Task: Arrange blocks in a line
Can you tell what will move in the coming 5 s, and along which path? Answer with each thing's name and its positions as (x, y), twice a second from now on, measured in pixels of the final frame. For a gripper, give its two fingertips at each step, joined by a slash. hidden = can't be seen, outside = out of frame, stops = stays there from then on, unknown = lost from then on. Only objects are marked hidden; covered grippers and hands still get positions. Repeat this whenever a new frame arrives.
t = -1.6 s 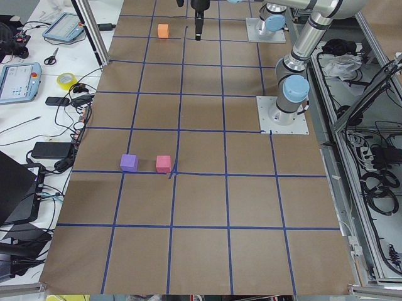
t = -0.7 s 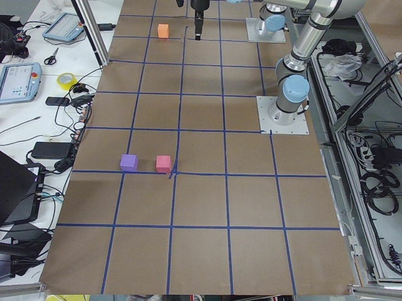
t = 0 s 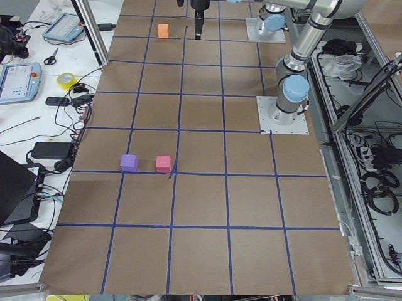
orange block: (163, 31) (163, 31) (163, 31) (163, 30) (162, 29) (162, 30) (162, 44) (164, 53) (166, 58) (168, 62) (168, 64)
robot's right gripper: outside (166, 6)/outside (160, 22)/(161, 14) (160, 32)/(162, 23) (163, 36)/(164, 29) (160, 32)/(161, 26) (160, 45)/(162, 40) (166, 63)/(168, 57) (168, 67)/(169, 61) stops

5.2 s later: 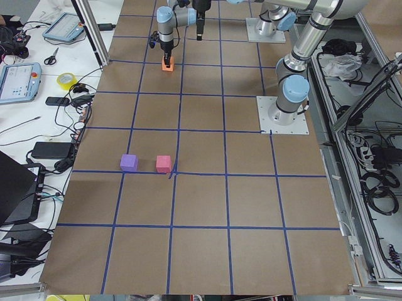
robot's left gripper: (199, 41)/(199, 29) (198, 41)/(198, 29) (197, 41)/(197, 29) (190, 43)/(191, 31) (182, 42)/(183, 30) (183, 42)/(183, 30) (183, 42)/(184, 30) (184, 41)/(184, 29) (185, 45)/(185, 33) (171, 63)/(171, 51) (165, 63)/(164, 52)
robot's right gripper: (168, 68)/(169, 62) (164, 62)/(166, 53) (162, 35)/(165, 26) (176, 5)/outside outside outside stops

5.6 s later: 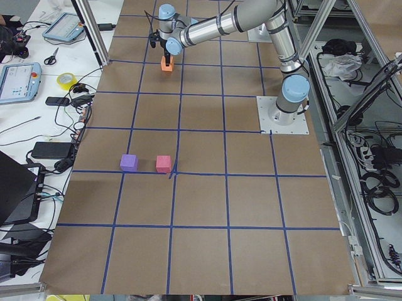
orange block: (167, 63) (167, 63) (166, 63) (165, 62) (161, 82) (156, 105) (152, 128) (147, 146) (144, 157) (144, 160) (144, 162)
robot's left gripper: (167, 67)/(166, 56) (168, 70)/(167, 59) (167, 69)/(167, 62) (166, 67)/(166, 61) (164, 75)/(163, 68) (158, 96)/(157, 89) (153, 133)/(152, 124) (146, 158)/(147, 149) (146, 164)/(146, 155) (145, 166)/(146, 157) (145, 168)/(146, 159)

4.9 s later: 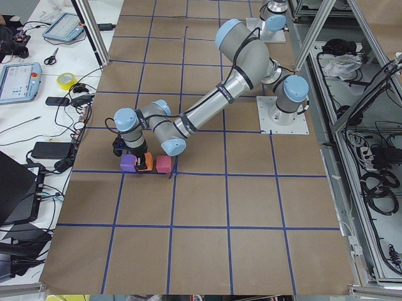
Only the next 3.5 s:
robot's left gripper: (145, 168)/(146, 159) (145, 169)/(145, 160) (145, 170)/(146, 161) (144, 170)/(148, 155) (149, 151)/(153, 135) (168, 105)/(169, 90) (176, 54)/(178, 41) (187, 38)/(189, 26)

